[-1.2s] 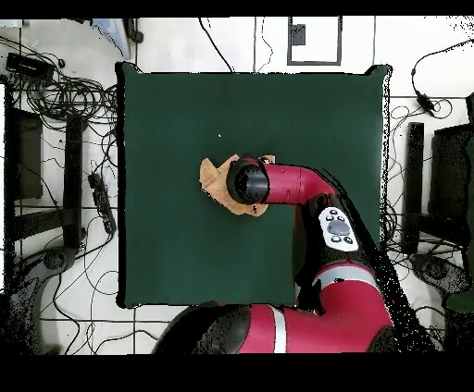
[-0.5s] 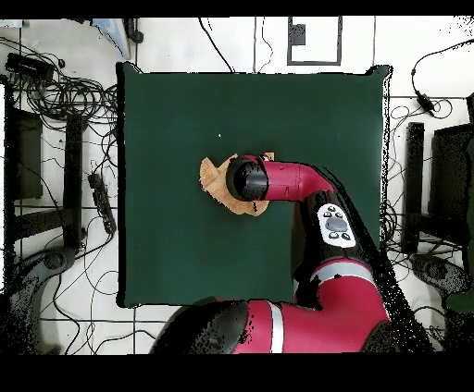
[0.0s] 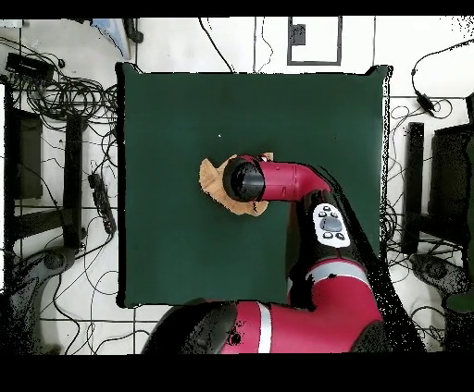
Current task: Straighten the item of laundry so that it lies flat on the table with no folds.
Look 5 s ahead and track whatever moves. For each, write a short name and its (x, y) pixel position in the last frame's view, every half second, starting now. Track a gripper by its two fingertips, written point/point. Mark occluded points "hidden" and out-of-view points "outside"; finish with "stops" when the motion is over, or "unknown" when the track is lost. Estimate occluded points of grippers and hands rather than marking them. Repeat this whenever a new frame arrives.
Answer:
gripper: (244, 163)/(258, 162) (244, 163)/(258, 162) (250, 163)/(250, 163) (246, 164)/(246, 164) (246, 164)/(246, 164) (247, 172)/(247, 172) (248, 181)/(248, 181) (248, 184)/(249, 184) (241, 187)/(256, 185) (241, 188)/(256, 186) (248, 190)/(262, 188)

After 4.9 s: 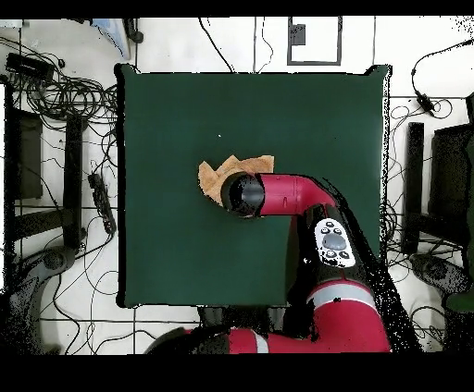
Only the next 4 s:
tan cloth towel: (238, 184) (241, 183) (242, 182) (242, 182) (242, 183) (244, 187) (250, 192) (254, 193) (254, 191)

